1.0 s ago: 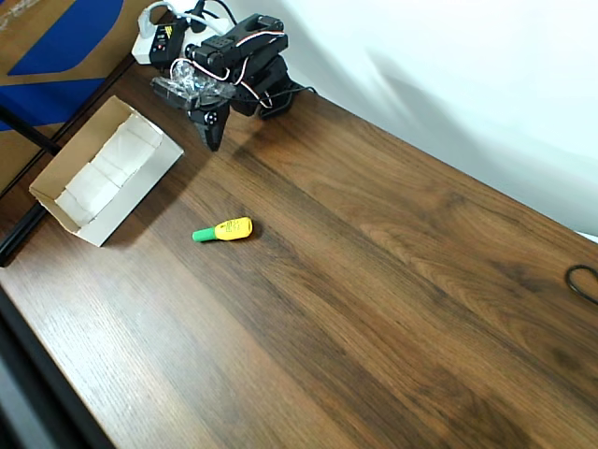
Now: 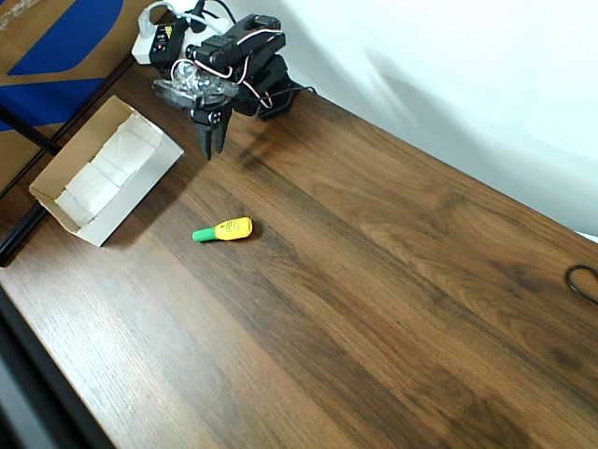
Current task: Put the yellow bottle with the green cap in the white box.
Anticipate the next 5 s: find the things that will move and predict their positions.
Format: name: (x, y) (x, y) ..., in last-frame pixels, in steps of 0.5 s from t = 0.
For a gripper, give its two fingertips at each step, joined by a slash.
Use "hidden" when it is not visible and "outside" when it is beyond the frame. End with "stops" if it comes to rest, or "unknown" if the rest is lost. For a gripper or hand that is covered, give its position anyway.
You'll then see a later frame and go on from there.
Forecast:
gripper: (189, 166)/(198, 164) (175, 149)/(186, 150) (180, 169)/(191, 166) (176, 196)/(187, 191) (189, 229)/(197, 220) (186, 243)/(195, 232) (188, 256)/(199, 243) (180, 271)/(192, 256) (200, 275)/(209, 259) (210, 277)/(216, 264) (211, 276)/(217, 263)

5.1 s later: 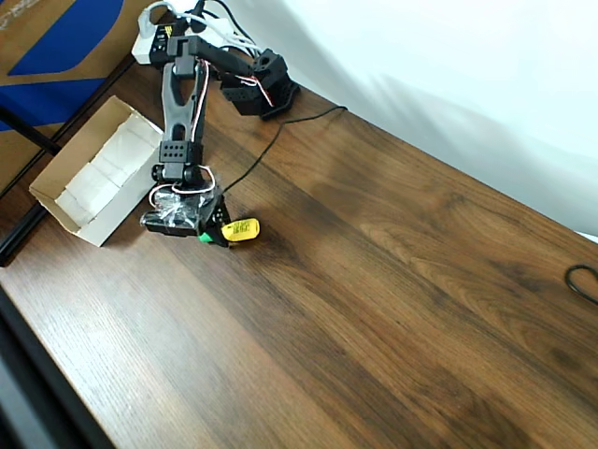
yellow bottle with green cap: (231, 231) (225, 227) (214, 221) (175, 203) (136, 182) (126, 182) (115, 182) (105, 182) stops
gripper: (210, 277)/(216, 263) (206, 277)/(209, 270) (184, 268)/(189, 261) (128, 235)/(137, 232) (73, 194)/(84, 195) (25, 148)/(37, 152) (16, 127)/(27, 131) (26, 137)/(49, 145) (58, 153)/(58, 153) (117, 150)/(117, 150) (156, 152)/(156, 152)

